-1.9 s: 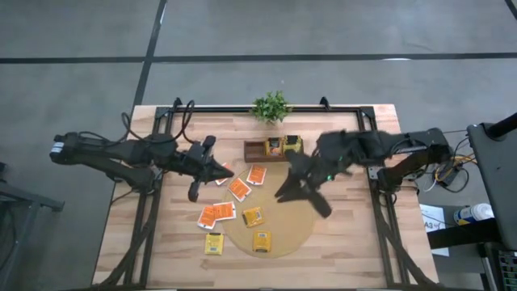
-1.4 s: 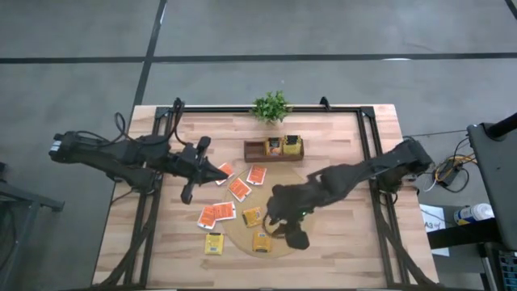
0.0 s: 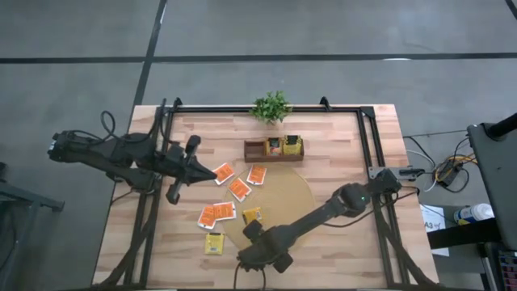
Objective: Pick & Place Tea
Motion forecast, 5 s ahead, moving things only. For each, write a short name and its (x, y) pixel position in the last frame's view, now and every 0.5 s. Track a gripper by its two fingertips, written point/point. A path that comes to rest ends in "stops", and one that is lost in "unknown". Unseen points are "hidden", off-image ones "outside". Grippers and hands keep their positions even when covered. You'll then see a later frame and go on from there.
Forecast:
robot's left gripper: (215, 175)/(215, 175) (213, 175)/(213, 175) (213, 175)/(213, 175) (213, 175)/(213, 175) (213, 174)/(213, 174) (211, 169)/(211, 170) (223, 176)/(219, 185) (233, 178)/(229, 187) (231, 171)/(229, 180) (233, 170)/(231, 179) (232, 175)/(232, 175)
robot's right gripper: (267, 249)/(260, 242) (272, 252)/(266, 246) (269, 249)/(264, 242) (267, 243)/(266, 243) (260, 241)/(260, 241) (262, 212)/(262, 212) (255, 185)/(255, 185) (251, 175)/(251, 175) (251, 175)/(251, 175) stops

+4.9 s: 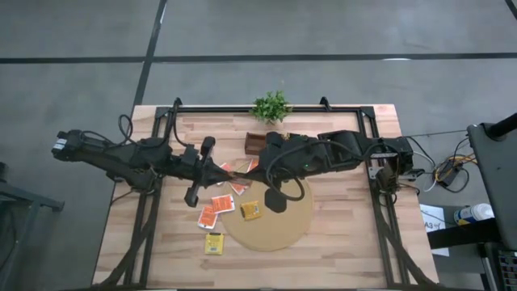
golden yellow tea bag: (240, 179) (240, 176) (248, 163) (262, 141) (270, 132) (275, 131) (274, 138) (273, 142) stops
robot's left gripper: (232, 175)/(232, 175) (232, 174)/(232, 174) (237, 160)/(237, 160) (252, 139)/(252, 139) (266, 131)/(266, 131) (271, 125)/(271, 125) (270, 133)/(270, 133) (269, 134)/(269, 134) (270, 137)/(270, 137) (273, 135)/(273, 135) (274, 136)/(274, 136)
robot's right gripper: (247, 176)/(247, 176) (246, 177)/(246, 173) (257, 169)/(258, 156) (272, 155)/(273, 143) (275, 155)/(276, 142) (275, 155)/(276, 143) (274, 150)/(276, 138) (274, 147)/(276, 135) stops

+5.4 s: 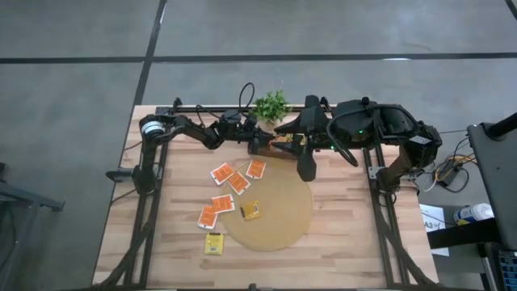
robot's left gripper: (274, 136)/(274, 136) (273, 136)/(274, 137) (275, 131)/(276, 134) (269, 122)/(269, 123) (239, 117)/(239, 117) (216, 128)/(216, 128) (208, 134)/(208, 134) (209, 135)/(209, 135) (209, 133)/(209, 133) stops
robot's right gripper: (273, 143)/(275, 132) (273, 143)/(275, 132) (273, 143)/(275, 132) (275, 144)/(277, 132) (282, 135)/(285, 125) (283, 131)/(287, 122) (284, 141)/(287, 134) (286, 139)/(288, 134) (284, 142)/(285, 135) (281, 146)/(281, 140) (280, 143)/(280, 143)

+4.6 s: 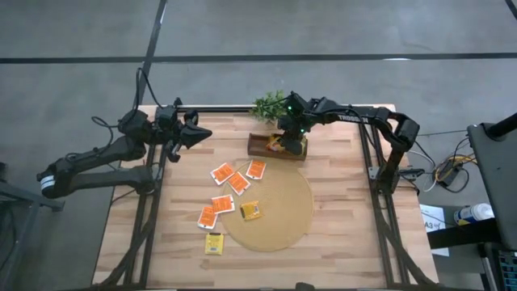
robot's right gripper: (281, 146)/(281, 140) (280, 143)/(280, 143) (282, 134)/(282, 134) (284, 133)/(284, 133) (279, 138)/(279, 138) (282, 142)/(282, 142) (282, 142)/(282, 142) (276, 139)/(276, 139) (284, 139)/(284, 139) (286, 137)/(286, 137) (285, 134)/(285, 134)

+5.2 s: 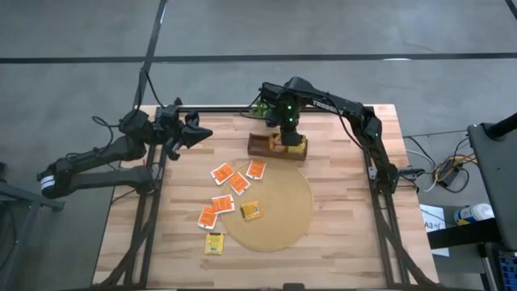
robot's right gripper: (286, 137)/(286, 137) (285, 138)/(285, 138) (284, 139)/(284, 139) (283, 139)/(283, 139) (284, 138)/(284, 138) (282, 137)/(282, 136) (280, 136)/(279, 129) (271, 138)/(271, 132) (272, 146)/(272, 141) (272, 149)/(272, 144) (268, 147)/(268, 142)

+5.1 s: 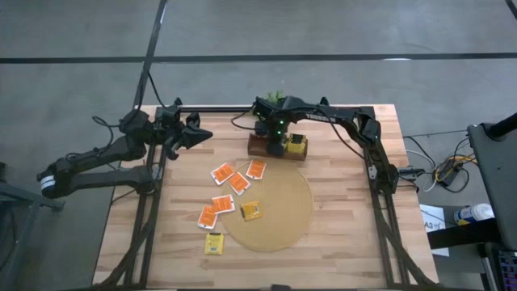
robot's left gripper: (210, 133)/(210, 133) (210, 133)/(210, 133) (210, 133)/(210, 133) (210, 134)/(210, 134) (211, 136)/(211, 136) (213, 143)/(210, 146) (215, 162)/(211, 168) (232, 169)/(228, 177) (241, 190)/(235, 202) (238, 202)/(234, 215) (243, 207)/(243, 219)
robot's right gripper: (269, 148)/(269, 143) (270, 149)/(271, 145) (261, 144)/(261, 139) (255, 159)/(255, 155) (254, 177)/(254, 173) (267, 183)/(268, 178) (280, 180)/(282, 175) (281, 177)/(283, 172) (282, 180)/(283, 175) (282, 180)/(283, 175) (292, 181)/(293, 176)

